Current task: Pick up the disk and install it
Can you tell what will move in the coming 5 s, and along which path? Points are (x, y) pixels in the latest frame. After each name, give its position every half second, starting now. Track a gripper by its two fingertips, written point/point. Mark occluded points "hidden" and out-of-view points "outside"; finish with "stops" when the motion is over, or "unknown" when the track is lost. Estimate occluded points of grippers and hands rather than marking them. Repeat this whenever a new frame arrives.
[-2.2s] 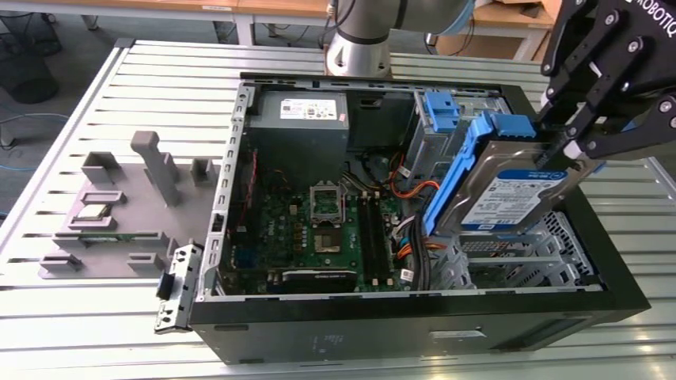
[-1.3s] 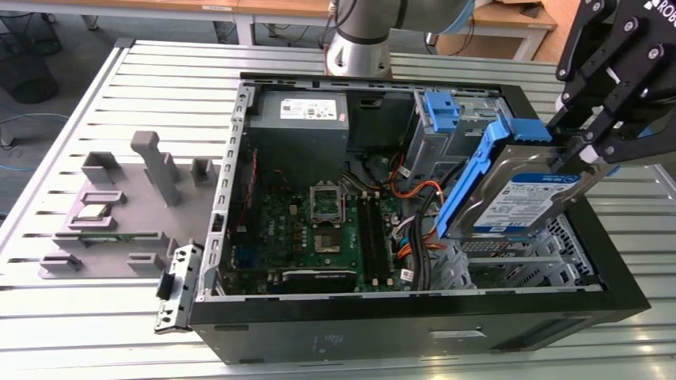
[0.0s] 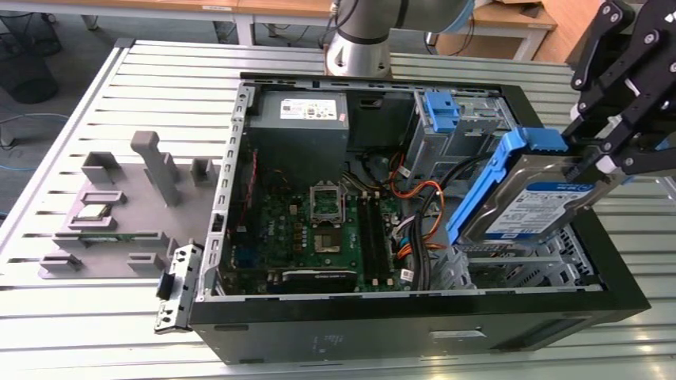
hard drive in blue caddy: (540, 191) (545, 194) (549, 196) (552, 196) (554, 197) (555, 198) (556, 198) stops
gripper: (562, 148)/(575, 173) (568, 151)/(581, 176) (572, 153)/(586, 178) (577, 154)/(590, 179) (580, 155)/(593, 181) (580, 156)/(593, 181) stops

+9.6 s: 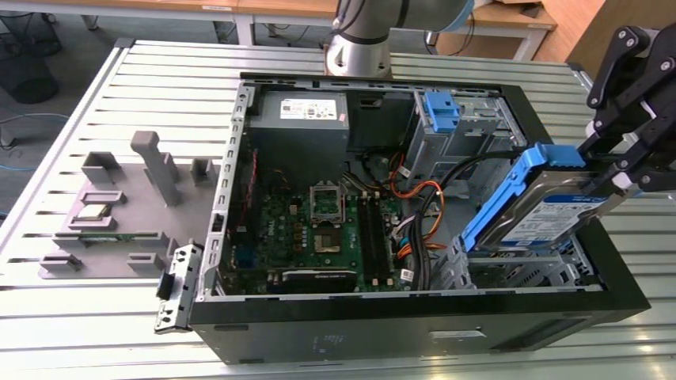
hard drive in blue caddy: (557, 202) (555, 203) (552, 205) (549, 208) (546, 211) (542, 215) (538, 220) (532, 225) (530, 226) (526, 230) (521, 235)
gripper: (579, 161)/(592, 186) (576, 162)/(589, 187) (575, 164)/(588, 189) (573, 166)/(585, 191) (569, 170)/(582, 195) (564, 177)/(576, 201) (558, 183)/(570, 207) (553, 190)/(564, 214) (553, 190)/(563, 214) (548, 195)/(558, 219) (543, 201)/(553, 224)

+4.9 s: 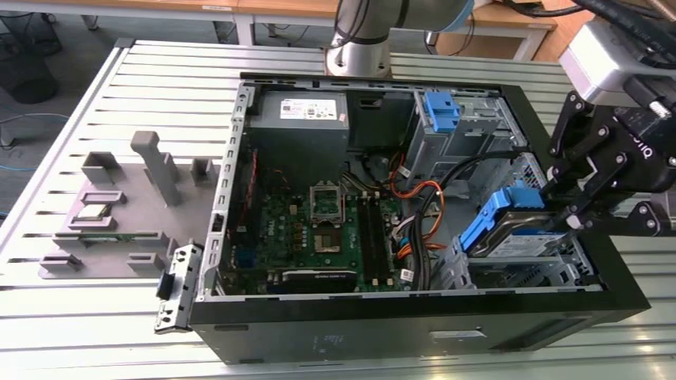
hard drive in blue caddy: (522, 234) (518, 238) (514, 242) (510, 244) (499, 255) (488, 265) stops
gripper: (544, 200)/(554, 223) (540, 205)/(549, 228) (535, 211)/(544, 233) (532, 214)/(541, 237) (532, 214)/(541, 237) (531, 211)/(543, 240) (531, 211)/(542, 240) (529, 210)/(540, 238) (526, 206)/(537, 234) stops

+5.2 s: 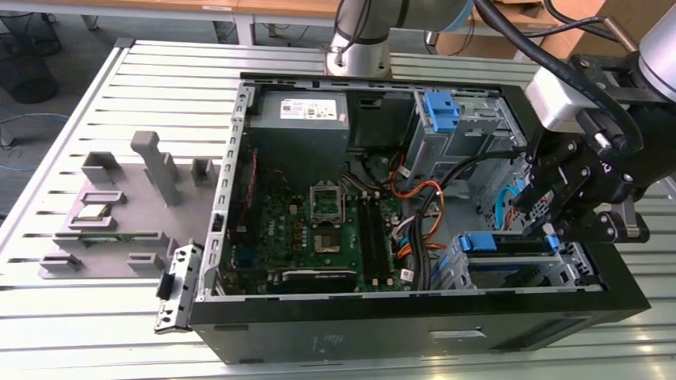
gripper: (525, 204)/(536, 232) (526, 203)/(537, 231) (526, 202)/(537, 230) (525, 201)/(536, 229) (525, 200)/(536, 228) (524, 198)/(535, 225) (524, 196)/(535, 223) stops

